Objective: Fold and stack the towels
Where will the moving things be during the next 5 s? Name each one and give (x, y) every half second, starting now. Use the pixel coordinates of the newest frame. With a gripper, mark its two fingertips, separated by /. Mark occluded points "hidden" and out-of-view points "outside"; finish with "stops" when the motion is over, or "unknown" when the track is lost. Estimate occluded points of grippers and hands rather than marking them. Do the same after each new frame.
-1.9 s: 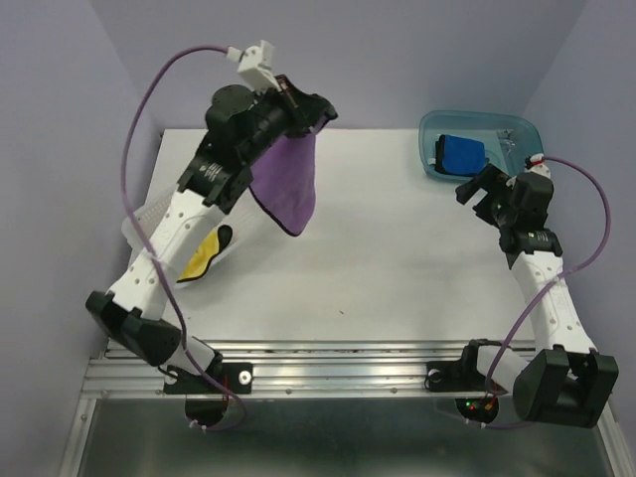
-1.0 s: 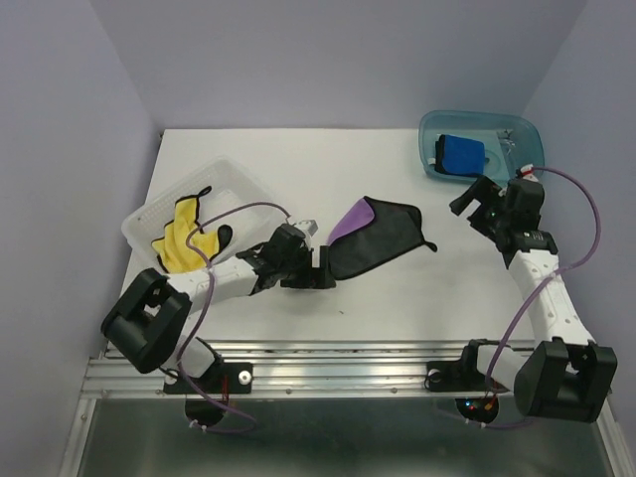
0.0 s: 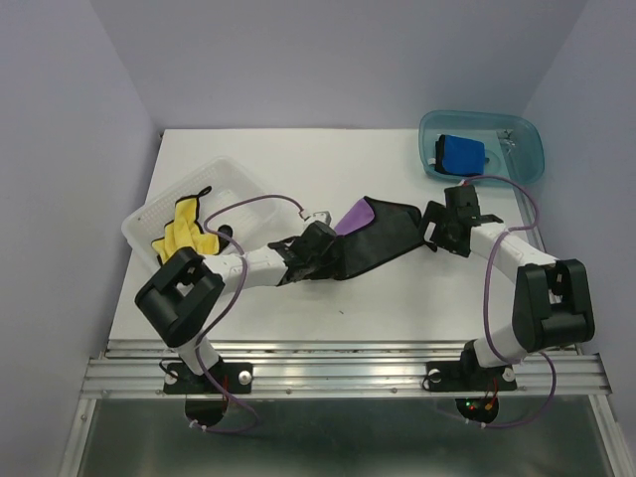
purple and dark grey towel: (376, 236) (376, 236) (376, 236) (376, 236) (375, 237) (381, 227) (378, 215) (370, 212) (362, 210) (363, 240) (363, 247)
robot's left gripper: (321, 272)/(347, 270) (330, 272)/(341, 270) (334, 272)/(334, 272) (331, 272)/(331, 272) (331, 271)/(331, 271) (337, 245)/(337, 245) (335, 186)/(335, 186) (319, 135)/(319, 135) (314, 230)/(314, 230) (314, 279)/(314, 279) (295, 277)/(323, 271)
robot's right gripper: (421, 238)/(451, 249) (421, 236)/(451, 248) (415, 237)/(444, 247) (414, 240)/(439, 247) (422, 251)/(426, 252) (428, 216)/(428, 216) (457, 164)/(457, 164) (446, 125)/(446, 125) (433, 221)/(433, 221) (422, 280)/(422, 280) (415, 277)/(441, 290)

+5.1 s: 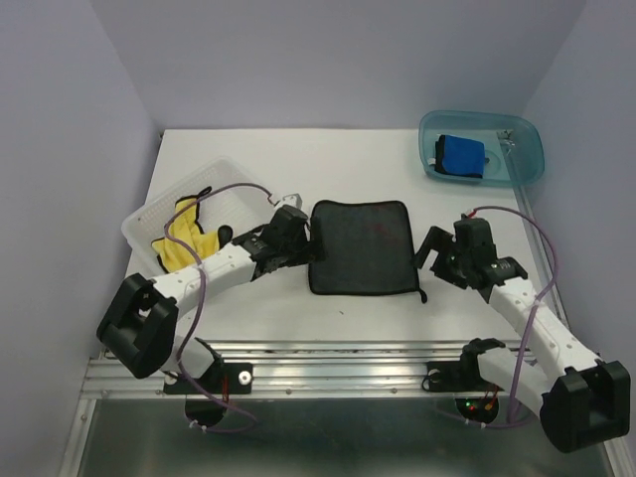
purple and dark grey towel: (363, 248) (363, 248) (363, 248) (363, 248) (363, 248) (363, 248) (363, 248) (363, 249) (361, 251) (360, 258) (360, 267)
robot's left gripper: (297, 258)/(327, 252) (316, 196)/(345, 203) (311, 204)/(331, 211) (315, 206)/(324, 209) (320, 210)/(320, 210) (320, 209)/(320, 209) (319, 209)/(319, 209) (319, 209)/(319, 209) (318, 208)/(318, 208) (320, 227)/(320, 227) (311, 254)/(311, 254)
robot's right gripper: (412, 260)/(441, 274) (403, 220)/(432, 231) (401, 219)/(431, 229) (401, 217)/(431, 226) (398, 210)/(429, 216) (398, 197)/(413, 196) (400, 203)/(409, 202) (400, 207)/(400, 207) (405, 209)/(405, 209) (407, 221)/(407, 221) (415, 254)/(415, 254)

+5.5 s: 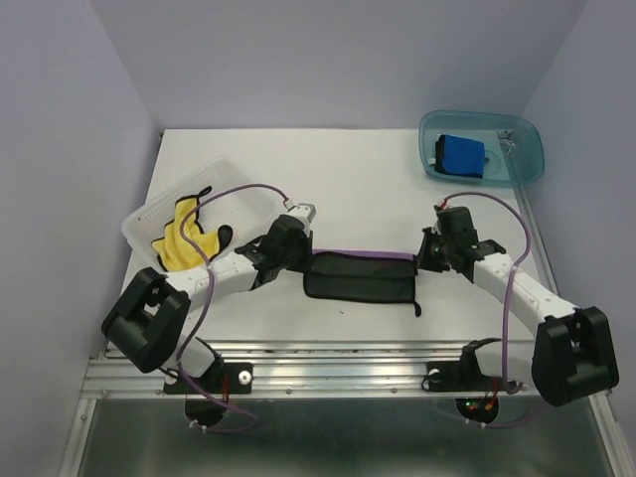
robot's left gripper: (314, 260)/(314, 260) (298, 274)/(321, 276) (296, 264)/(324, 265) (294, 260)/(323, 259) (288, 262)/(318, 260) (288, 273)/(317, 270) (303, 273)/(313, 272) (312, 270)/(312, 270) (314, 272)/(314, 272) (322, 274)/(322, 274) (324, 276)/(324, 276)
robot's right gripper: (415, 264)/(415, 264) (406, 280)/(417, 283) (392, 272)/(419, 280) (366, 262)/(391, 267) (361, 281)/(385, 283) (376, 271)/(404, 275) (394, 276)/(419, 283) (406, 284)/(422, 289) (413, 289)/(413, 289) (402, 263)/(402, 263) (362, 271)/(362, 271)

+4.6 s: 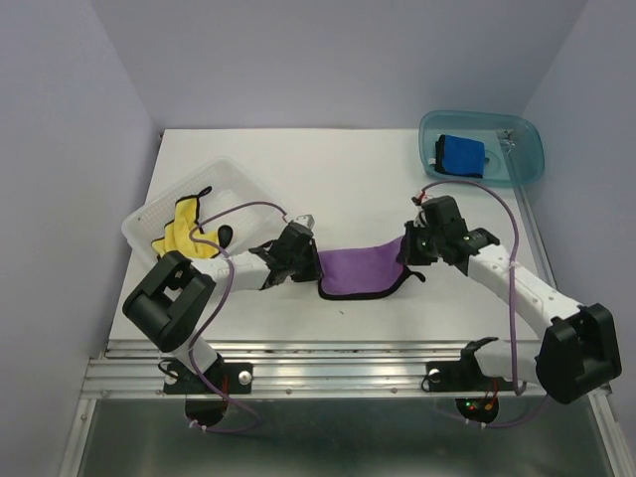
purple and dark grey towel: (364, 270) (354, 277) (349, 278) stops
robot's left gripper: (323, 274)/(323, 274) (324, 277)/(324, 277) (324, 279)/(324, 279) (324, 279)/(324, 279) (320, 279)/(324, 278) (305, 276)/(325, 272) (315, 282)/(335, 280) (320, 284)/(324, 284) (321, 283)/(321, 283) (320, 282)/(320, 282) (310, 272)/(329, 271)
robot's right gripper: (397, 260)/(397, 260) (356, 275)/(356, 275) (337, 281)/(337, 281) (331, 281)/(331, 281) (325, 281)/(331, 280) (320, 270)/(342, 263) (348, 240)/(374, 227) (339, 242)/(358, 223) (338, 258)/(351, 242) (342, 256)/(349, 249) (352, 256)/(352, 256)

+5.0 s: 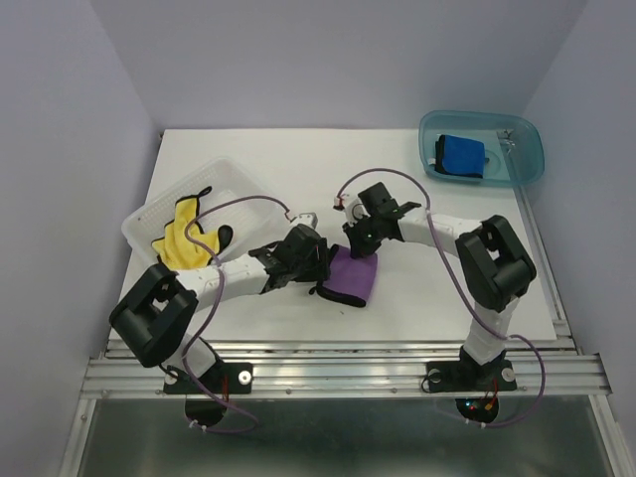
purple and dark grey towel: (349, 276) (373, 226) (411, 175) (439, 137) (449, 145) (451, 143) (454, 147) (456, 151) (459, 157) stops
robot's left gripper: (310, 271)/(329, 271) (288, 246)/(320, 243) (261, 237)/(292, 229) (261, 235)/(292, 226) (261, 235)/(291, 226) (262, 236)/(292, 228) (265, 234)/(295, 226) (267, 232)/(297, 224) stops
robot's right gripper: (352, 256)/(352, 256) (386, 202)/(386, 202) (425, 150)/(425, 150) (461, 115)/(461, 115) (460, 132)/(460, 132) (458, 126)/(458, 126) (454, 126)/(454, 126) (472, 139)/(472, 139) (474, 158)/(477, 160) (478, 155)/(491, 161) (480, 137)/(494, 142)

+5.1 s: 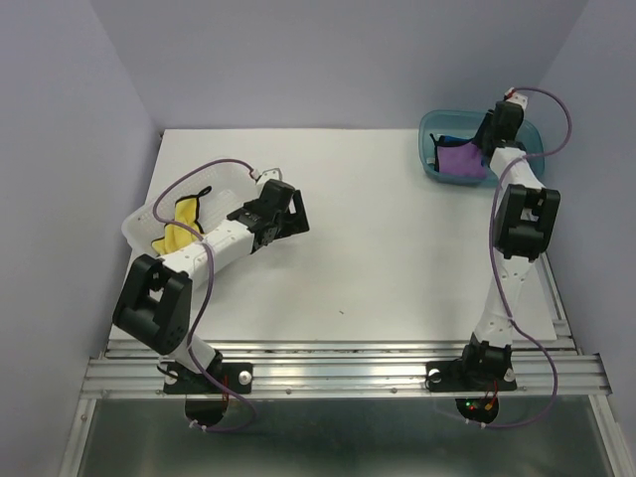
robot's left gripper: (272, 230)/(302, 224) (273, 230)/(303, 224) (274, 230)/(304, 224) (274, 230)/(304, 224) (275, 232)/(305, 225) (277, 233)/(307, 227) (277, 233)/(307, 227) (273, 222)/(304, 216) (209, 213)/(237, 194) (170, 221)/(195, 204) (184, 218)/(197, 211)
robot's right gripper: (483, 137)/(492, 141) (480, 142)/(490, 146) (475, 137)/(486, 139) (474, 143)/(479, 144) (476, 144)/(476, 144) (491, 138)/(491, 138) (482, 153)/(485, 154) (479, 136)/(505, 151) (440, 134)/(471, 143) (408, 176)/(438, 184) (405, 177)/(434, 185)

